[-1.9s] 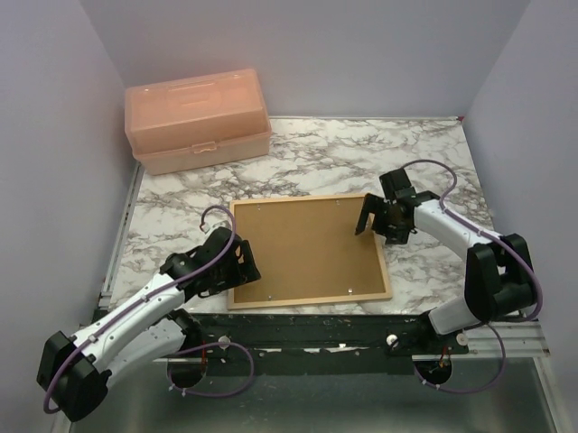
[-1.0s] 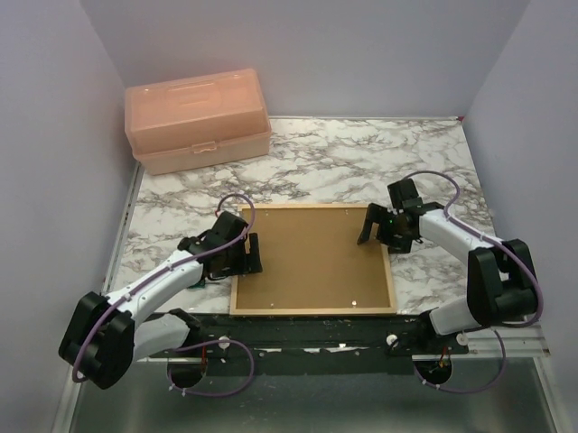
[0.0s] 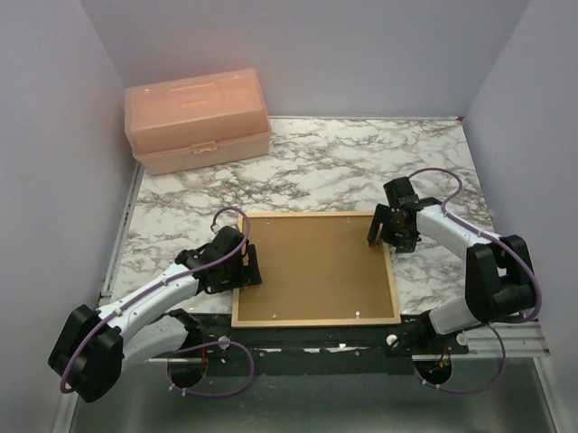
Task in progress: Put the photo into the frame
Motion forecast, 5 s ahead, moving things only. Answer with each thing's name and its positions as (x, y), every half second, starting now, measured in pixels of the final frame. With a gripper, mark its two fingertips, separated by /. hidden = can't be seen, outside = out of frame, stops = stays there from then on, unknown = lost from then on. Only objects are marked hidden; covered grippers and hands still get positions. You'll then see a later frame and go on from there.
wooden picture frame: (312, 268) (312, 267) (311, 265) (314, 264) (316, 264) (317, 264) (316, 266) (315, 267) (315, 267) (313, 263) (311, 255)
robot's left gripper: (232, 285)/(260, 280) (233, 283)/(261, 278) (233, 283)/(261, 277) (240, 282)/(267, 278) (240, 284)/(259, 280) (242, 284)/(254, 283) (241, 285)/(253, 283) (237, 290)/(250, 289) (241, 291)/(242, 290) (237, 289)/(257, 287) (231, 257)/(256, 253)
robot's right gripper: (372, 242)/(397, 250) (385, 243)/(386, 243) (373, 230)/(401, 239) (367, 252)/(394, 265) (367, 252)/(395, 264) (368, 252)/(395, 265) (368, 252)/(395, 265) (365, 252)/(392, 265) (366, 252)/(393, 265) (364, 252)/(390, 266) (359, 246)/(385, 259)

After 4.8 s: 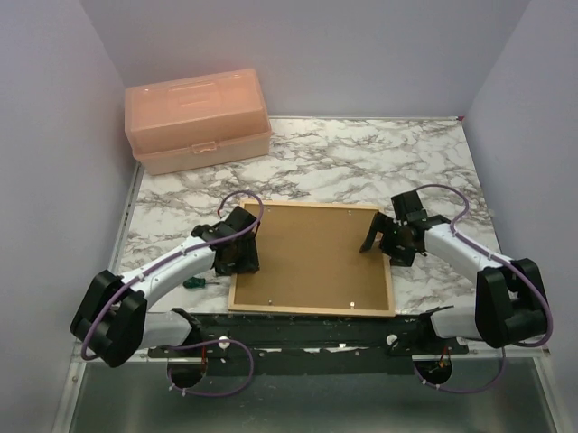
wooden picture frame: (312, 257) (310, 251) (306, 246) (300, 243) (294, 241) (291, 239) (290, 239) (290, 240) (290, 236) (285, 229) (281, 227)
green-handled screwdriver: (201, 283) (201, 283) (201, 283) hidden hidden hidden hidden hidden hidden hidden (186, 280)
robot's left gripper: (234, 272)/(255, 269) (228, 246)/(259, 242) (216, 244)/(249, 238) (236, 264)/(263, 260) (247, 268)/(271, 265) (255, 271)/(281, 271) (253, 270)/(281, 271) (258, 268)/(286, 276) (272, 258)/(297, 279) (289, 258)/(303, 293) (281, 255)/(292, 283)
robot's right gripper: (361, 249)/(387, 262) (358, 247)/(384, 260) (356, 253)/(382, 266) (335, 250)/(362, 259) (346, 268)/(373, 277) (342, 273)/(368, 283) (345, 282)/(363, 287) (353, 291)/(356, 292) (356, 283)/(360, 284) (356, 266)/(360, 267) (353, 260)/(358, 261)

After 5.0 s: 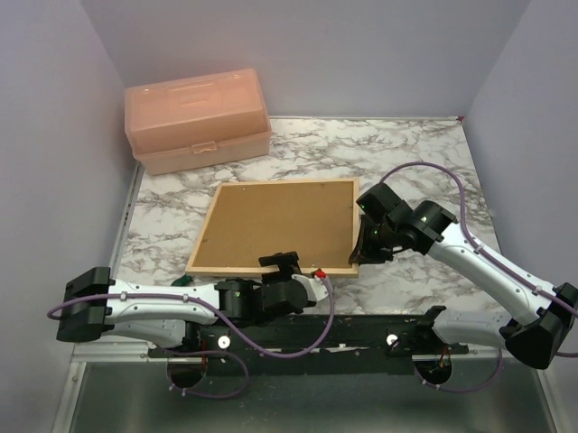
wooden picture frame: (281, 227) (274, 224) (267, 222) (264, 223) (263, 225) (262, 227) (261, 227) (259, 224) (260, 221) (268, 220) (272, 224)
robot's left gripper: (280, 254)/(292, 283) (272, 250)/(281, 265) (265, 252)/(268, 258) (256, 248)/(260, 256) (251, 255)/(254, 263) (253, 254)/(256, 262) (251, 245)/(255, 254) (248, 218)/(273, 254) (244, 221)/(273, 253) (278, 251)/(303, 276) (281, 278)/(305, 285)
robot's right gripper: (353, 260)/(358, 261) (351, 259)/(356, 260) (338, 238)/(369, 244) (344, 228)/(369, 218) (340, 251)/(355, 215) (329, 266)/(333, 224) (318, 246)/(318, 236) (320, 252)/(320, 242) (323, 242)/(326, 234) (325, 237)/(330, 235) (333, 251)/(338, 252)

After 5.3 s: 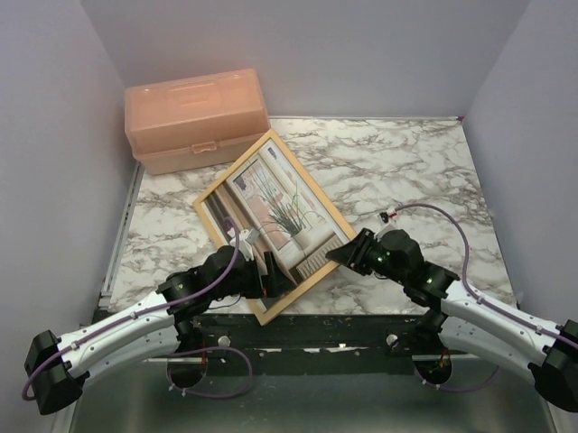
wooden picture frame: (274, 226) (280, 239) (281, 242) (282, 242) (282, 242) (282, 242) (284, 239) (300, 232) (310, 226) (314, 221) (312, 221)
robot's left gripper: (271, 285)/(294, 284) (261, 287)/(285, 284) (255, 291)/(281, 287) (253, 296)/(279, 291) (229, 295)/(257, 284) (241, 294)/(265, 283) (246, 291)/(271, 280) (254, 276)/(280, 268) (260, 263)/(287, 256) (260, 253)/(289, 249) (242, 234)/(272, 230)
robot's right gripper: (331, 253)/(336, 256) (335, 273)/(353, 281) (334, 274)/(358, 283) (337, 275)/(365, 282) (340, 257)/(371, 262) (340, 257)/(368, 263) (342, 258)/(366, 266) (353, 263)/(376, 275) (356, 264)/(379, 277) (355, 263)/(380, 277) (348, 257)/(372, 271)

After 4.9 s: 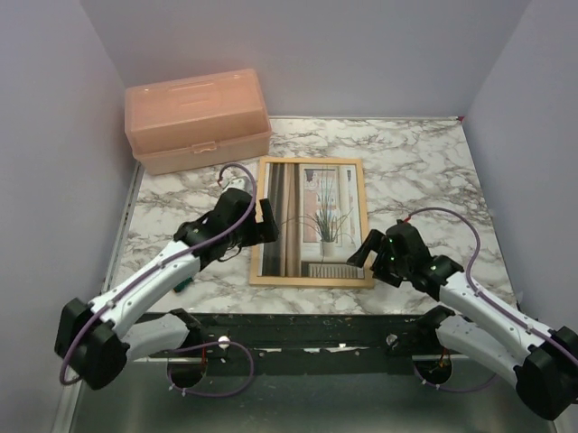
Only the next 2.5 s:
robot's left gripper: (246, 235)/(277, 231) (235, 233)/(262, 234) (225, 226)/(256, 230) (186, 214)/(219, 209) (179, 204)/(212, 202) (166, 196)/(198, 190)
robot's right gripper: (349, 260)/(373, 274) (347, 246)/(368, 258) (359, 213)/(388, 220) (386, 218)/(417, 221) (397, 207)/(427, 214) (396, 199)/(425, 205)

